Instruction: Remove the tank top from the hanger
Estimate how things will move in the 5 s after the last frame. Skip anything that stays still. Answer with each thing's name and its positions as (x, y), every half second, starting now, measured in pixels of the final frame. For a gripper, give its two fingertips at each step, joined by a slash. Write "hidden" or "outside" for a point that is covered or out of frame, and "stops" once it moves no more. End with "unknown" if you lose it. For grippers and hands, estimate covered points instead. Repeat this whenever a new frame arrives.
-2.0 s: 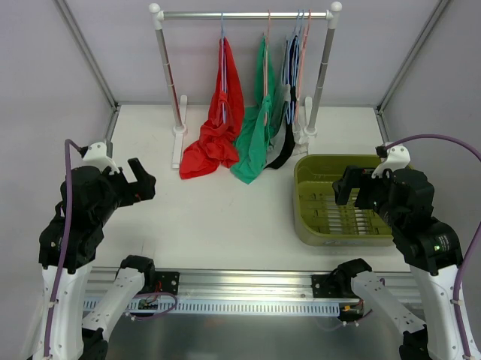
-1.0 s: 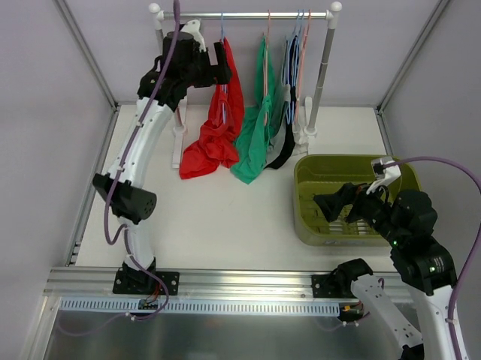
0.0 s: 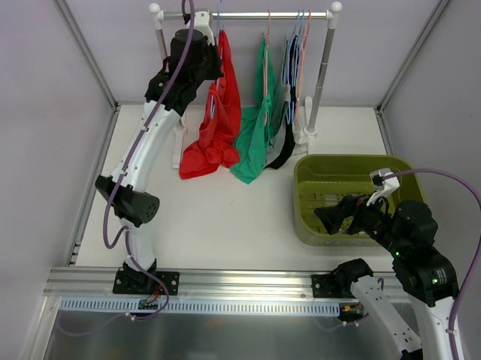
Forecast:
red tank top: (214, 124) (207, 131) (190, 163) (188, 220) (192, 223) (195, 222) (208, 212) (214, 216) (216, 216) (218, 220) (218, 220)
blue wire hanger: (216, 64) (197, 79) (163, 123) (186, 177) (194, 183) (197, 181) (207, 189) (252, 130) (284, 81) (202, 84) (191, 127)
robot's left gripper: (220, 61)/(221, 61) (200, 75)/(201, 75) (161, 133)/(162, 133) (176, 184)/(176, 185) (187, 189)/(187, 190) (190, 187)/(190, 187) (200, 195)/(200, 195) (223, 151)/(223, 152) (267, 110)/(268, 111) (201, 121)/(201, 122) (190, 130)/(190, 130)
robot's right gripper: (316, 208)/(339, 202) (317, 208)/(340, 202) (311, 200)/(330, 186) (276, 186)/(286, 169) (248, 179)/(260, 166) (251, 167)/(251, 167) (301, 145)/(301, 145) (288, 175)/(288, 175) (261, 196)/(261, 196) (255, 217)/(269, 209) (261, 214)/(282, 204)

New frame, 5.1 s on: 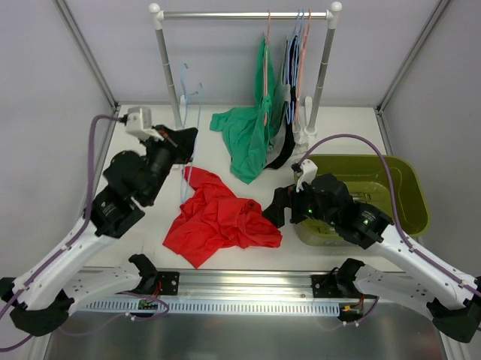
red tank top: (218, 220) (218, 220) (218, 220) (218, 220) (218, 220) (219, 220) (223, 207) (252, 152) (333, 134) (335, 169) (338, 204)
blue wire hanger: (190, 133) (194, 73) (198, 54) (196, 63) (201, 63) stops
robot's left gripper: (194, 127)/(195, 127) (196, 63)/(197, 63) (203, 50)/(204, 49) (203, 68)/(204, 67) (167, 81)/(193, 72) (134, 152)/(160, 144) (143, 189)/(171, 191) (135, 201)/(163, 199) (137, 201)/(165, 199) (136, 202)/(164, 199) (144, 189)/(169, 188)
robot's right gripper: (263, 213)/(284, 203) (275, 212)/(297, 202) (276, 214)/(297, 203) (270, 217)/(291, 205) (241, 218)/(261, 203) (213, 219)/(230, 203) (225, 211)/(227, 210) (255, 133)/(257, 132) (365, 123)/(368, 123) (342, 188)/(346, 189) (341, 176)/(370, 183)

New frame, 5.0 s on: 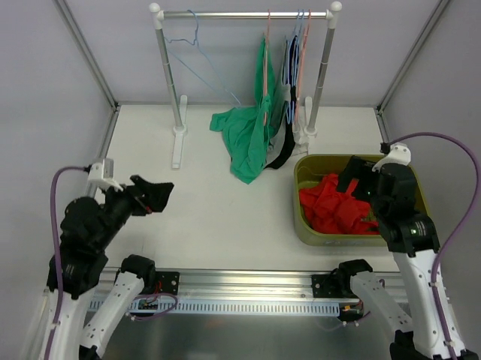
green tank top: (252, 128) (252, 128) (252, 127) (252, 126) (252, 125) (251, 124) (244, 124) (223, 133) (194, 210) (206, 222) (210, 223)
pink wire hanger: (266, 71) (266, 71) (265, 71) (259, 69) (259, 68) (255, 66) (238, 73) (194, 97) (179, 152) (219, 176) (220, 180)
grey tank top: (272, 124) (272, 124) (272, 124) (272, 124) (272, 124) (272, 124) (272, 124) (267, 127) (262, 129) stops
robot's left gripper: (147, 184)/(171, 182) (227, 111)/(259, 117) (251, 84)/(272, 88) (255, 71)/(268, 74) (260, 74)/(261, 74) (258, 68)/(259, 68) (242, 85)/(243, 85) (187, 119)/(188, 119) (157, 171)/(158, 172) (213, 188)/(213, 189) (212, 187)/(212, 188)
robot's right gripper: (341, 175)/(371, 182) (330, 186)/(358, 188) (327, 195)/(355, 194) (324, 197)/(351, 195) (321, 199)/(347, 195) (320, 199)/(345, 195) (319, 200)/(344, 195) (316, 199)/(340, 192) (299, 184)/(315, 173) (261, 178)/(271, 172) (268, 171)/(268, 171)

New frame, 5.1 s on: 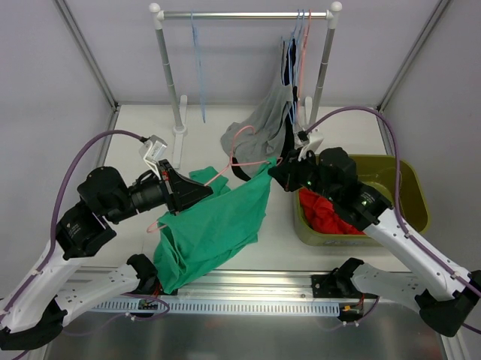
green tank top: (210, 223) (215, 220) (216, 224) (219, 225) (221, 227) (221, 227) (221, 227) (221, 227) (221, 227) (221, 227) (214, 219)
pink wire hanger: (220, 180) (232, 173) (260, 129) (287, 80) (241, 88) (217, 80) (208, 61) (208, 65) stops
robot's left gripper: (212, 188)/(213, 188) (217, 192)/(218, 192) (244, 141)/(244, 141) (273, 109)/(273, 110) (213, 109)/(214, 110) (221, 82)/(222, 82) (208, 62)/(209, 61) (210, 73)/(211, 73) (203, 79)/(227, 68) (159, 126)/(183, 119) (144, 179)/(171, 179)
robot's right gripper: (271, 169)/(271, 169) (292, 166)/(292, 166) (273, 190)/(273, 190) (269, 208)/(270, 207) (259, 219)/(274, 207) (265, 217)/(281, 206) (267, 218)/(283, 206) (267, 219)/(283, 207) (261, 219)/(279, 208) (222, 232)/(241, 217) (215, 220)/(216, 219)

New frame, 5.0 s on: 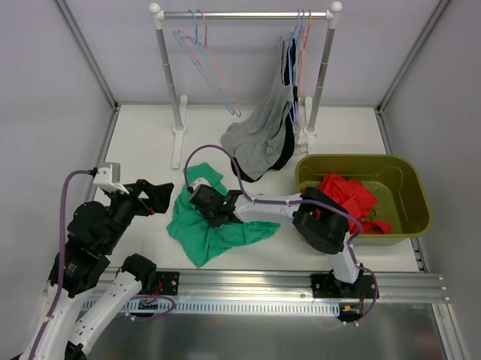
green tank top: (213, 219) (243, 194) (286, 148) (341, 185) (337, 199) stops
grey tank top: (262, 129) (262, 129) (262, 129) (262, 129) (262, 129) (262, 129) (262, 129) (261, 128) (258, 128) (254, 129) (250, 132)
blue wire hanger: (289, 71) (289, 71) (289, 71) (289, 71) (289, 71) (289, 71) (289, 71) (288, 71) (282, 70) (271, 68) (253, 80)
robot's left gripper: (145, 182)/(172, 182) (142, 197)/(170, 199) (141, 197)/(169, 199) (140, 198)/(168, 200) (154, 180)/(177, 184) (243, 92)/(269, 95) (269, 68)/(291, 69) (278, 65)/(290, 64) (287, 66)/(289, 65) (276, 66)/(277, 66) (261, 74)/(262, 74)
robot's right gripper: (216, 219)/(216, 218) (231, 181)/(233, 180) (314, 126)/(317, 126) (353, 169)/(355, 169) (346, 176)/(375, 187) (331, 187)/(358, 190) (320, 205)/(342, 202) (316, 210)/(336, 205) stops

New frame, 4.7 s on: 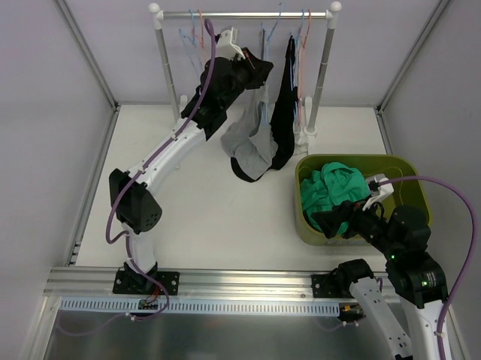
grey tank top: (252, 129) (249, 134) (233, 163) (228, 200) (229, 206) (232, 203) (234, 197) (238, 180) (248, 182) (248, 189) (246, 191)
blue wire hanger: (266, 66) (245, 89) (222, 135) (218, 183) (218, 192) (218, 194) (234, 168) (273, 114) (268, 128) (256, 147) (257, 116)
robot's left gripper: (271, 64)/(272, 63) (249, 87)/(250, 87) (207, 146)/(207, 147) (205, 200)/(206, 201) (205, 199)/(205, 199) (208, 204)/(208, 205) (218, 176)/(218, 177) (263, 99)/(264, 100) (242, 121)/(243, 122) (229, 154)/(230, 155) (212, 141)/(213, 142)
robot's right gripper: (313, 213)/(333, 207) (313, 211)/(334, 204) (294, 183)/(307, 173) (250, 179)/(260, 167) (256, 163)/(256, 163) (281, 145)/(281, 145) (267, 168)/(267, 168) (274, 187)/(274, 187) (299, 170)/(299, 170) (301, 157)/(301, 157) (296, 156)/(296, 156)

